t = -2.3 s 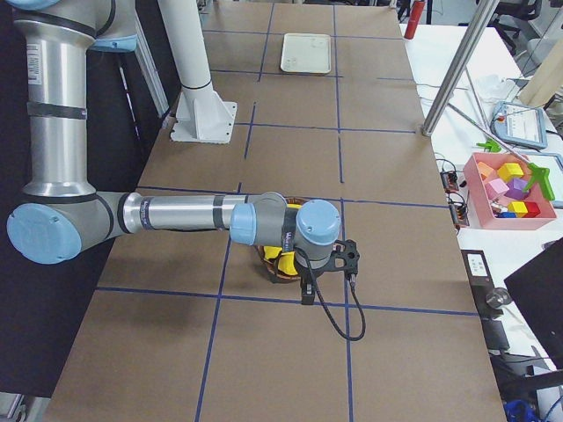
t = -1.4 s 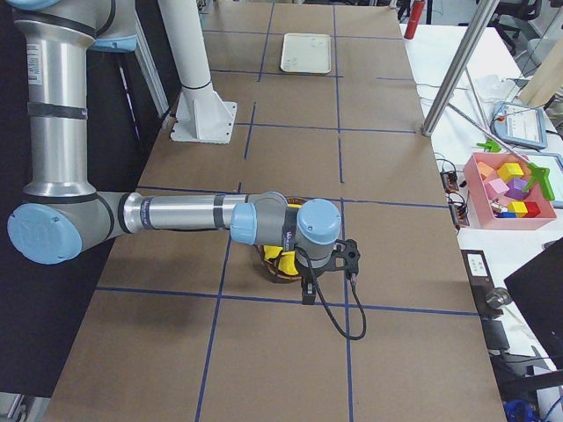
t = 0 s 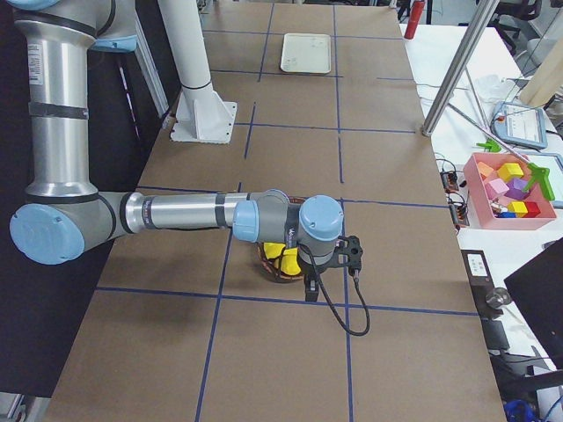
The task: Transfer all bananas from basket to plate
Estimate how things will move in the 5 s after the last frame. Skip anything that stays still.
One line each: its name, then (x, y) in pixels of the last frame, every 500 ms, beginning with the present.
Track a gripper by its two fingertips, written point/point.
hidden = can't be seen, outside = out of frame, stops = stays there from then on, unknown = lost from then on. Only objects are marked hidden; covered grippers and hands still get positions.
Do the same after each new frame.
robot's right gripper: (310, 262)/(310, 293) (311, 257)/(312, 289) (315, 245)/(317, 277) (320, 226)/(325, 255) (318, 194)/(322, 222) (308, 175)/(308, 198) (298, 177)/(296, 200) (291, 187)/(289, 209) (289, 192)/(286, 215) (287, 193)/(284, 216) (287, 197)/(284, 219)

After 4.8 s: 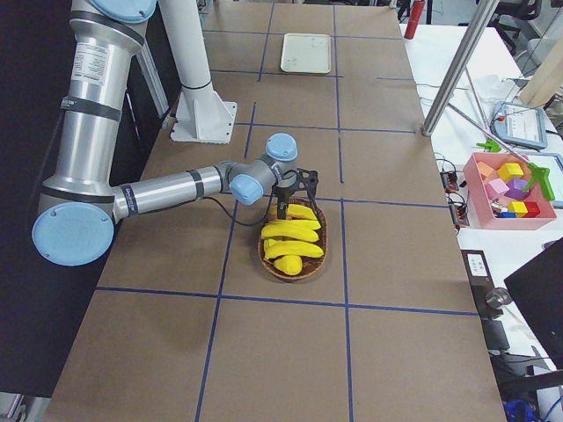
small yellow banana: (294, 212) (294, 210) (295, 208) (303, 187) (310, 160) (308, 138) (302, 116) (296, 93) (293, 80) stops
robot's left gripper: outside outside outside outside (325, 4)/(326, 9) (319, 35)/(325, 34) (309, 57)/(320, 52) (304, 68)/(317, 61) (297, 76)/(310, 70) (296, 82)/(308, 77) (294, 84)/(305, 80)
robot's right gripper: (287, 195)/(284, 217) (288, 199)/(285, 219) (288, 202)/(287, 211) (289, 185)/(288, 195) (304, 151)/(303, 160) (297, 131)/(296, 140) (288, 98)/(287, 107) (280, 79)/(280, 88) stops

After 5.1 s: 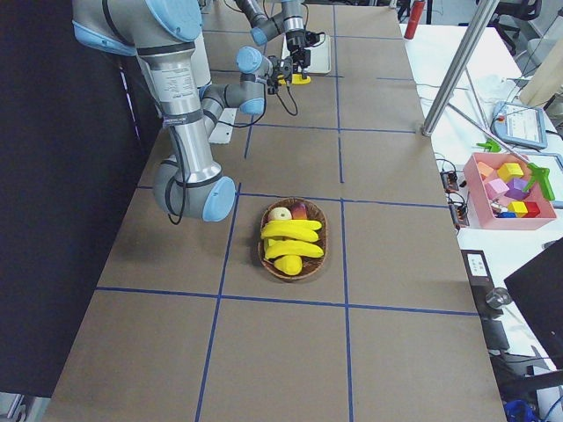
small yellow banana: (293, 80) (297, 75) (300, 69) (304, 64) (302, 51) (302, 40) (307, 41) stops
robot's left gripper: (294, 84)/(304, 80) (297, 83)/(301, 82) (300, 83)/(305, 82) (308, 70)/(311, 71) (305, 52)/(306, 54) (306, 41)/(307, 44) (312, 38)/(313, 41) (314, 37)/(317, 43) (313, 35)/(318, 43) (318, 37)/(323, 43) (320, 40)/(326, 45)
robot's right gripper: (280, 75)/(280, 84) (279, 70)/(279, 86) (279, 66)/(278, 88) (287, 75)/(285, 97) (296, 104)/(295, 124) (299, 124)/(299, 145) (301, 127)/(301, 149) (302, 128)/(301, 150) (291, 152)/(293, 174) (280, 184)/(282, 208) (280, 208)/(279, 232)

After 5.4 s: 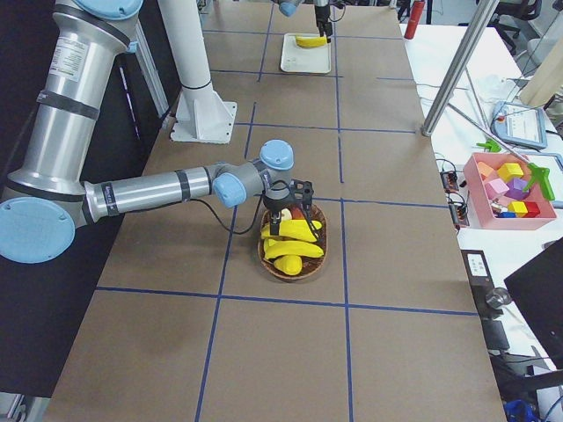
large yellow banana: (289, 231) (289, 231) (289, 231) (291, 221) (293, 208) (295, 195) (300, 151) (307, 104) (300, 82) (293, 76) (292, 75)
robot's left gripper: (319, 40)/(326, 46) (319, 40)/(326, 46) (319, 41)/(326, 46) (319, 41)/(326, 46) (319, 41)/(326, 47) (319, 41)/(326, 46) (322, 52)/(331, 56) (324, 64)/(335, 61) (312, 71)/(324, 65) (302, 77)/(314, 70) (292, 85)/(303, 79)
robot's right gripper: (277, 210)/(275, 233) (276, 214)/(274, 238) (278, 219)/(276, 242) (278, 226)/(277, 238) (279, 219)/(278, 228) (279, 195)/(279, 205) (305, 145)/(306, 154) (299, 94)/(299, 103) (282, 77)/(282, 86) (276, 73)/(276, 82) (276, 72)/(276, 81)

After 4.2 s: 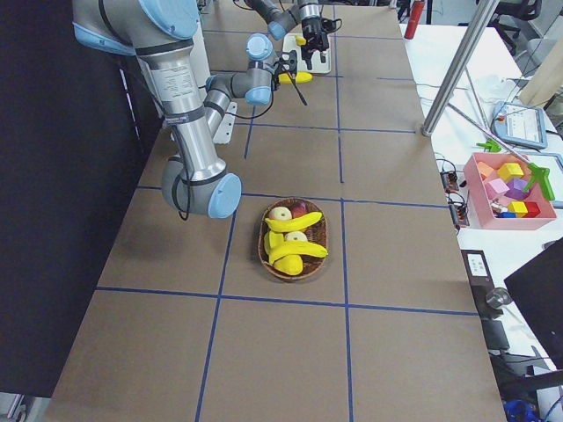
large yellow banana: (294, 77) (293, 75) (294, 74) (297, 74) (299, 73) (302, 62) (305, 48) (307, 49) stops
robot's left gripper: (308, 73)/(321, 66) (296, 81)/(308, 75) (292, 86)/(301, 81) (294, 87)/(298, 85) (303, 85)/(307, 83) (312, 68)/(314, 69) (309, 55)/(311, 58) (314, 51)/(315, 54) (315, 47)/(316, 53) (317, 36)/(319, 44) (319, 32)/(321, 39)
robot's right gripper: (278, 75)/(278, 84) (276, 73)/(276, 82) (276, 72)/(276, 81) (276, 68)/(276, 82) (276, 59)/(276, 82) (290, 76)/(288, 99) (293, 123)/(294, 145) (292, 140)/(295, 163) (293, 151)/(296, 174) (286, 172)/(290, 195) (282, 204)/(289, 227)

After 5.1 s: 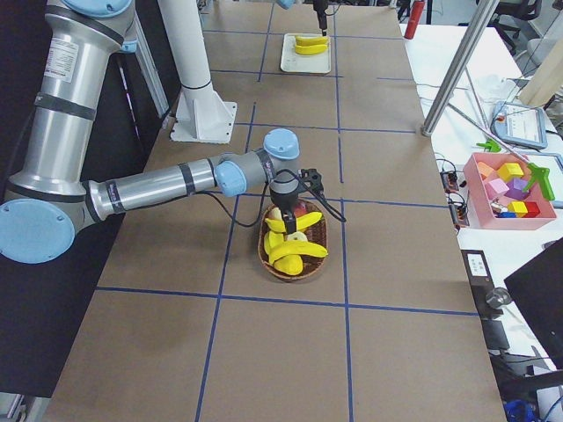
curved yellow banana: (297, 250) (297, 250) (297, 250) (297, 250) (299, 245) (302, 240) (314, 198) (311, 161) (304, 125) (297, 89) (296, 84)
robot's left gripper: (319, 32)/(322, 39) (320, 32)/(322, 39) (320, 32)/(322, 39) (320, 33)/(323, 40) (320, 33)/(323, 40) (320, 33)/(323, 40) (321, 33)/(324, 40) (324, 38)/(330, 44) (320, 53)/(329, 54) (309, 68)/(318, 63) (300, 81)/(310, 74)
robot's right gripper: (283, 209)/(290, 232) (283, 232)/(293, 254) (280, 238)/(289, 258) (280, 244)/(289, 262) (284, 248)/(288, 256) (285, 239)/(289, 247) (294, 201)/(298, 210) (308, 132)/(308, 141) (292, 98)/(292, 106) (280, 85)/(280, 94) (277, 78)/(277, 86)

